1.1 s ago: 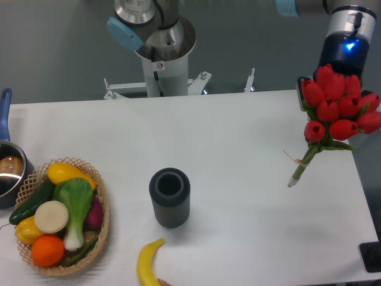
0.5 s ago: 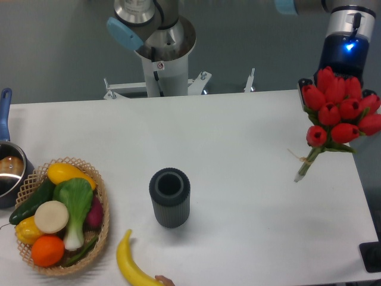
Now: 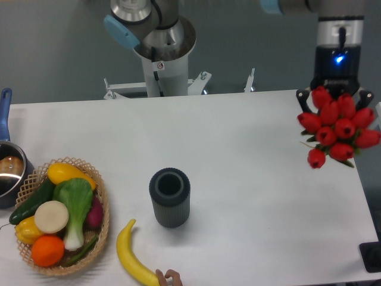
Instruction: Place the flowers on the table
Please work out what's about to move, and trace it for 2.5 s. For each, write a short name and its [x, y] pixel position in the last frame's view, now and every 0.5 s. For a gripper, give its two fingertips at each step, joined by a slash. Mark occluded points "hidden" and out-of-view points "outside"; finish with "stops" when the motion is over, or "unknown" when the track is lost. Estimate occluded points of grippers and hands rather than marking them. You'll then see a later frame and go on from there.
red tulip bouquet: [337, 127] [301, 170] [281, 187] [267, 201] [264, 206] [263, 213]
gripper: [339, 139]/[322, 138] [312, 166]/[298, 164] [292, 179]/[280, 176] [277, 194]/[266, 190] [276, 200]/[262, 195] [289, 199]/[258, 186]

